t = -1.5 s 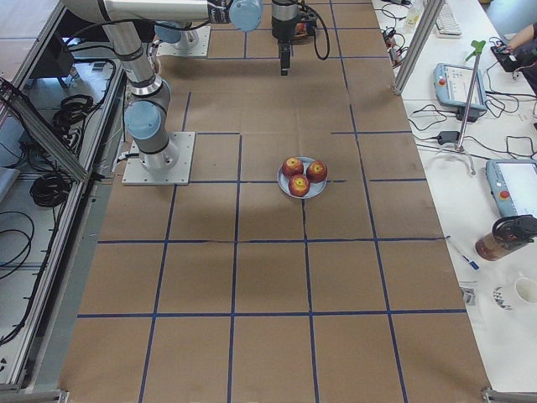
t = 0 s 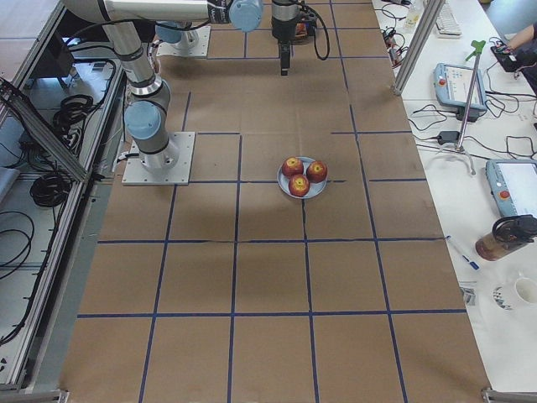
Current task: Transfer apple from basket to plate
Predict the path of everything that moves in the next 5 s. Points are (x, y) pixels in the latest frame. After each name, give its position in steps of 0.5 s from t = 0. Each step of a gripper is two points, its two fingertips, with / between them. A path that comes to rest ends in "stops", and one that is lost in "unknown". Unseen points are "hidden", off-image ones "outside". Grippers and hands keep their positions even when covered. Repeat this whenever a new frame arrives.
robot's left gripper: outside outside outside outside/(299, 8) (305, 8)/(298, 16) (304, 14)/(297, 22) (303, 17)/(297, 25) (302, 20)/(295, 28) (298, 25)/(293, 31) (300, 18)/(296, 23) (297, 10)/(294, 16)

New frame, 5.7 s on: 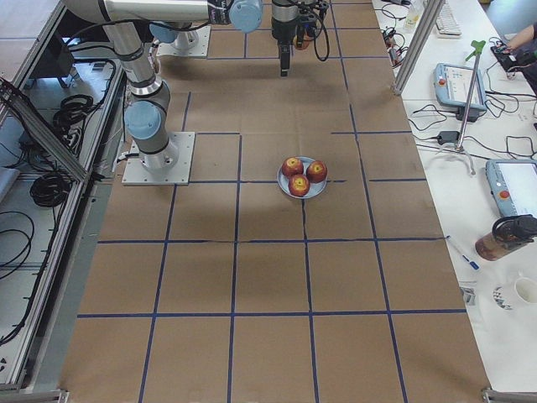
yellow-red apple: (302, 41) (306, 72) (304, 80) (301, 83) stops
robot's left gripper: (301, 41)/(300, 48) (306, 73)/(305, 81) (301, 81)/(300, 89) (298, 83)/(298, 91) (298, 82)/(297, 91) (302, 66)/(302, 79) (300, 13)/(300, 24) outside outside stops
robot's right gripper: (282, 60)/(284, 77) (282, 60)/(284, 77) (282, 60)/(284, 77) (282, 60)/(284, 77) (282, 60)/(284, 77) (282, 60)/(284, 77) (283, 60)/(285, 77) (292, 54)/(293, 70) (303, 41)/(304, 55) (307, 53)/(307, 66) (306, 70)/(306, 82)

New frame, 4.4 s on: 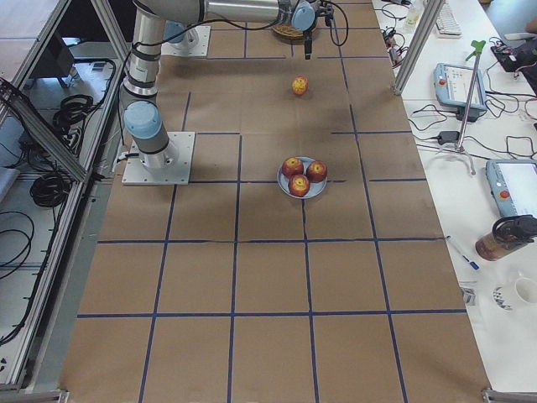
yellow-red apple: (300, 86) (300, 86) (300, 86) (301, 82) (304, 76) (307, 70) (309, 87) (310, 114) (307, 151) (306, 159) (306, 163)
robot's right gripper: (307, 47)/(308, 61) (307, 66)/(307, 79) (303, 78)/(303, 90) (300, 83)/(300, 95) (300, 85)/(300, 95) (306, 73)/(306, 81) (310, 74)/(311, 83) (308, 119)/(311, 129) (304, 152)/(307, 164) (301, 161)/(304, 173) (301, 160)/(305, 175)

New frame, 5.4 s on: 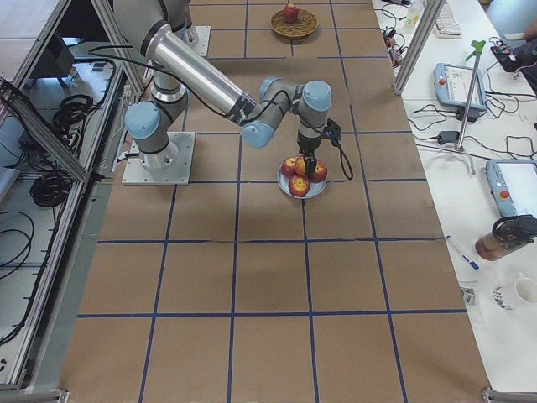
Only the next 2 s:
robot's right gripper: (303, 155)/(307, 175) (308, 131)/(314, 150) (293, 81)/(299, 99) (279, 55)/(282, 72) (277, 56)/(281, 72)

